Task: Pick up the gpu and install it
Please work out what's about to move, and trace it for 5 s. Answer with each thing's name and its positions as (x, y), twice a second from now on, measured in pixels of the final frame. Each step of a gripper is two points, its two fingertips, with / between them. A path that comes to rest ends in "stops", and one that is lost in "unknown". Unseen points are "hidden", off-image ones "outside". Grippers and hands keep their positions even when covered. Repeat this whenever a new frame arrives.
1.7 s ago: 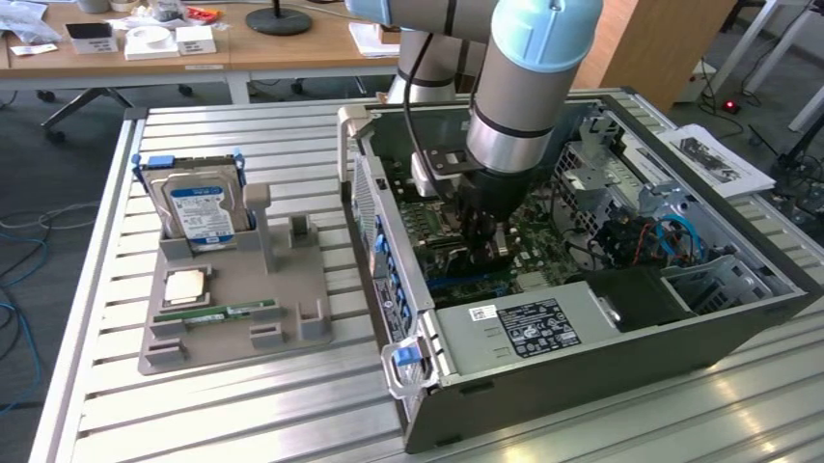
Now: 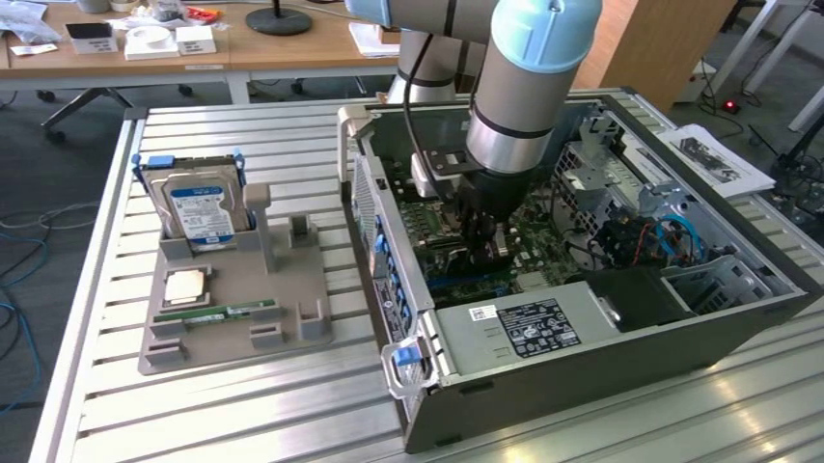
gripper: (465, 257)/(469, 268) (465, 257)/(469, 268) (465, 257)/(469, 268) (464, 257)/(468, 268) (462, 250)/(472, 274) (460, 243)/(475, 279) (460, 240)/(476, 280) (462, 234)/(478, 274) (464, 224)/(481, 264) (467, 214)/(485, 255) (470, 204)/(488, 245)

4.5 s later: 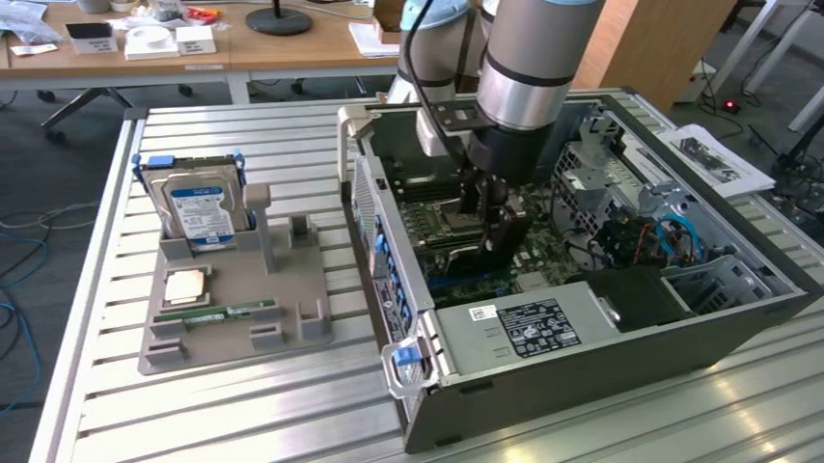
gripper: (467, 214)/(485, 255) (470, 204)/(488, 245) (472, 196)/(491, 236) (473, 192)/(492, 232) (473, 192)/(492, 232) (473, 192)/(492, 232) (474, 195)/(490, 230) (476, 202)/(487, 226) (479, 210)/(483, 219) stops

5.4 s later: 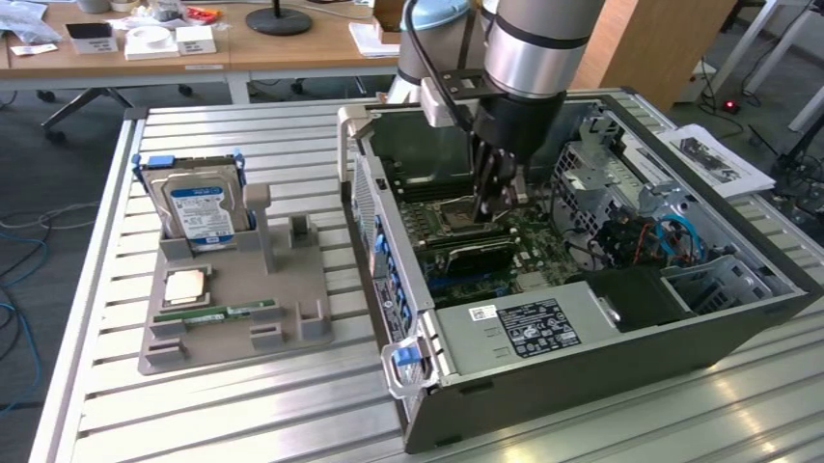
gripper: (480, 218)/(480, 219) (478, 224)/(478, 224) (477, 229)/(477, 230) (475, 234)/(475, 235) (474, 235)/(475, 236) (473, 234)/(473, 235) (470, 237)/(470, 237) (467, 239)/(468, 239) stops

